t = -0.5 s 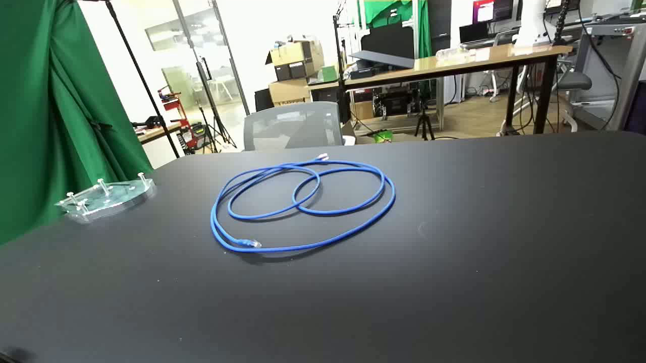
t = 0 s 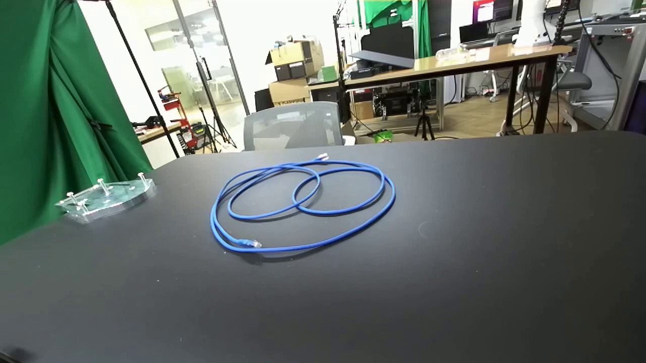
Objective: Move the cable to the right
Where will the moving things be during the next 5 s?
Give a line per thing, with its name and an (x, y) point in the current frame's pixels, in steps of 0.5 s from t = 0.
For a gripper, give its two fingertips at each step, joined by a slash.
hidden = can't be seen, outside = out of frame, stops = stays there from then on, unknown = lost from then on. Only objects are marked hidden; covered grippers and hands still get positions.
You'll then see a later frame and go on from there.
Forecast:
gripper: outside outside outside (263, 20)/(174, 41) (275, 36)/(192, 55) (332, 90)/(271, 100) (335, 113)/(287, 122) (336, 122)/(290, 131) (348, 157)/(303, 168) (343, 169)/(302, 179) (339, 178)/(302, 187)

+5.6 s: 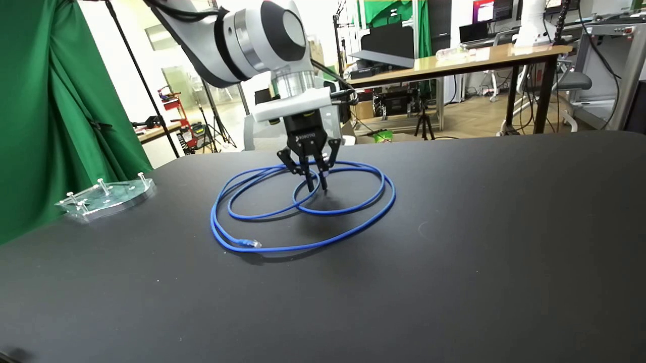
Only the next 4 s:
blue ethernet cable: (302, 204) (301, 197) (301, 190) (307, 178) (321, 168) (350, 170) (377, 175) (391, 196) (390, 196)
gripper: (325, 189)/(312, 191) (323, 181)/(320, 182) (322, 136)/(319, 136) (348, 93)/(344, 94) (416, 100)/(411, 100) (467, 129)/(464, 127) (524, 168)/(521, 165) (528, 214)/(521, 200) (522, 194)/(497, 156)

